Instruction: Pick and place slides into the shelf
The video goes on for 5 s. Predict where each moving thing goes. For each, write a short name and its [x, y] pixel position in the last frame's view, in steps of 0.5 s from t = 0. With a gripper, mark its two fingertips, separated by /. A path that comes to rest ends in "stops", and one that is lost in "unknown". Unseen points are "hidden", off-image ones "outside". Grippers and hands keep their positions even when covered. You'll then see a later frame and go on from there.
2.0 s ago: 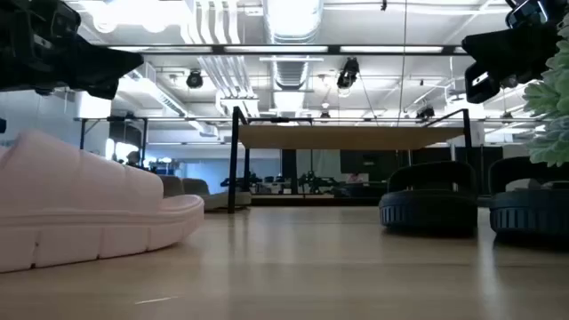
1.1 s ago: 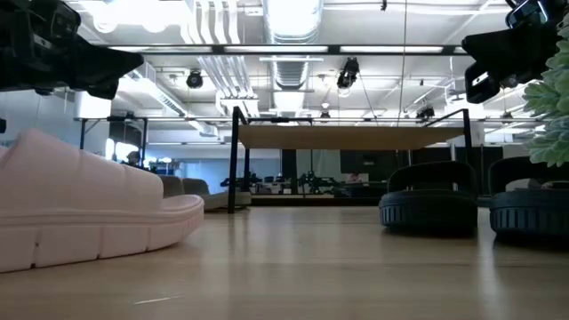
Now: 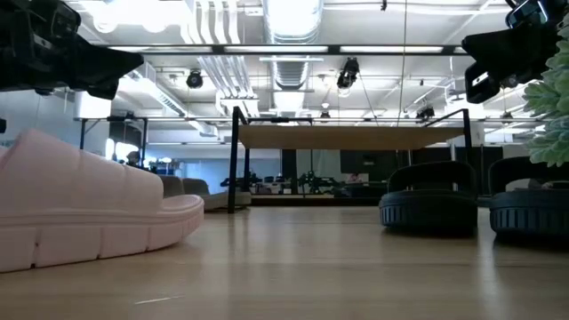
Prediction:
robot's left gripper: [143, 71]/[143, 71] [143, 71]/[143, 71] [143, 70]/[143, 70] [146, 48]/[146, 48] outside [163, 30]/[163, 30] [186, 71]/[186, 71] [167, 101]/[181, 101] [147, 138]/[159, 145] [148, 158]/[158, 168] [151, 168]/[159, 179]
robot's right gripper: [465, 43]/[465, 43] [446, 35]/[446, 35] [431, 3]/[431, 3] outside [359, 9]/[359, 9] [361, 22]/[361, 22] [367, 37]/[367, 37] [376, 50]/[379, 57] [387, 72]/[397, 83] stops

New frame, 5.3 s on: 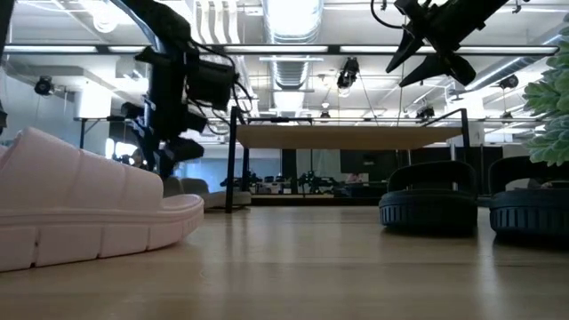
grey slide sandal: [160, 195] [153, 195] [151, 190] [141, 140] [169, 80] [218, 105] [295, 120] [335, 167] [330, 183] [326, 196] [326, 196]
robot's left gripper: [152, 170]/[163, 180] [128, 181]/[137, 194] [131, 182]/[131, 183] [135, 142]/[135, 142] [188, 111]/[188, 111] [252, 125]/[252, 125] [305, 121]/[305, 121] [332, 151]/[332, 151] [316, 161]/[318, 164] [325, 152]/[334, 163] [252, 81]/[266, 78]
robot's right gripper: [387, 73]/[398, 85] [387, 73]/[399, 85] [388, 74]/[399, 85] [388, 74]/[399, 85] [389, 75]/[400, 87] [398, 54]/[408, 69] [410, 27]/[418, 41] [435, 17]/[442, 29] [442, 28]/[449, 39] [443, 37]/[449, 48] [443, 36]/[449, 46]

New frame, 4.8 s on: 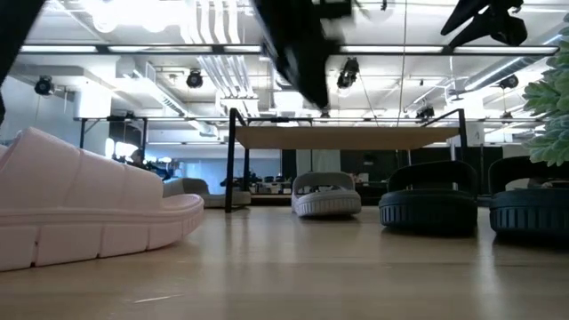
grey slide sandal: [201, 196] [201, 196] [201, 196] [201, 196] [201, 196] [197, 195] [173, 186] [162, 67] [306, 36] [398, 77] [416, 137]
robot's left gripper: [315, 103]/[325, 108] [191, 75]/[199, 76] [138, 140]/[152, 147] [171, 163]/[185, 168] [174, 182]/[188, 187] [172, 176]/[182, 182] [156, 174]/[156, 174] [168, 92]/[168, 92] [298, 45]/[298, 45] [390, 87]/[390, 87] [386, 138]/[386, 138]
robot's right gripper: [442, 36]/[449, 46] [441, 38]/[447, 47] [440, 37]/[446, 46] [446, 45]/[453, 54] [449, 47]/[455, 56] [454, 51]/[460, 59] [454, 52]/[460, 59] [453, 52]/[460, 59] [454, 52]/[459, 58] [457, 52]/[462, 58] [466, 50]/[470, 56]

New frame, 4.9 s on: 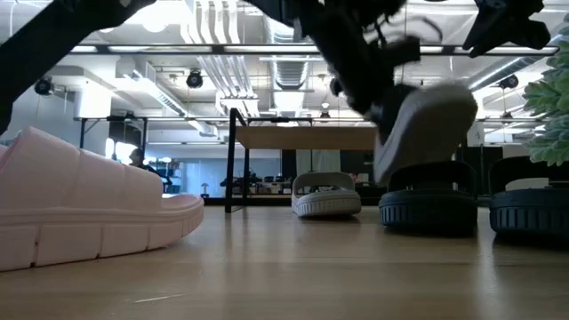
grey slide sandal: [421, 131] [397, 160] [397, 173] stops
robot's left gripper: [396, 130]/[396, 130] [375, 138]/[380, 142] [376, 140]/[382, 146] [361, 96]/[369, 97] [346, 103]/[353, 101] [359, 144]/[366, 140] [341, 199]/[342, 199] [330, 202]/[330, 203] [327, 201]/[327, 201] [350, 143]/[351, 143] [210, 96]/[211, 96]
robot's right gripper: [464, 51]/[469, 57] [468, 48]/[473, 54] [478, 55]/[482, 60] [488, 52]/[492, 59] [495, 40]/[495, 51] [471, 73]/[470, 81] [462, 92]/[462, 92] [448, 85]/[448, 85] [448, 86]/[448, 86] [458, 89]/[458, 89] [452, 92]/[452, 92]

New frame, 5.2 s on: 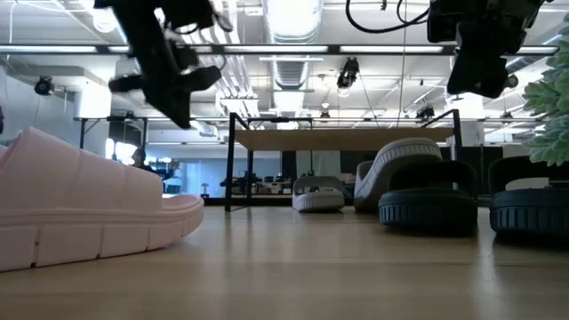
grey slide sandal: [396, 175] [396, 175] [396, 175] [396, 175] [396, 175] [396, 175] [393, 179] [390, 184] [387, 188] [383, 191] [379, 193]
robot's left gripper: [188, 127]/[189, 127] [199, 147]/[199, 147] [233, 175]/[233, 175] [242, 167]/[242, 167] [227, 156]/[227, 156] [215, 145]/[215, 145] [213, 151]/[213, 151] stops
robot's right gripper: [450, 91]/[450, 91] [449, 91]/[449, 91] [445, 89]/[445, 89] [450, 92]/[450, 92] [457, 90]/[457, 90] [449, 113]/[449, 113] [418, 155]/[418, 155] [395, 155]/[395, 155] [421, 167]/[421, 167] [390, 174]/[390, 174] [387, 172]/[387, 172]

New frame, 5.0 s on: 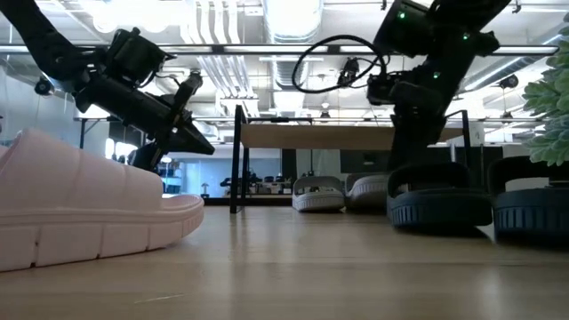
wooden shelf with black metal frame: [352, 156] [352, 156] [351, 153] [352, 155] [353, 157] [353, 157] [353, 157] [349, 157] [344, 157] [340, 156] [350, 156]
black slide sandal: [438, 198] [427, 190] [426, 198] stops
robot's left gripper: [213, 151]/[213, 151] [213, 151]/[213, 151] [213, 151]/[213, 151] [213, 151]/[213, 151] [213, 151]/[213, 151] [213, 151]/[213, 151] [214, 150]/[214, 150] [215, 149]/[215, 149] [215, 148]/[215, 148] [223, 145]/[223, 145] [233, 139]/[233, 139]
robot's right gripper: [387, 172]/[387, 172] [379, 199]/[379, 199] [377, 188]/[377, 188] [377, 124]/[377, 124] [449, 86]/[449, 86] [498, 106]/[499, 106] [481, 129]/[481, 129] [454, 129]/[454, 129] [476, 111]/[476, 111] [465, 100]/[465, 100] [464, 105]/[464, 105]

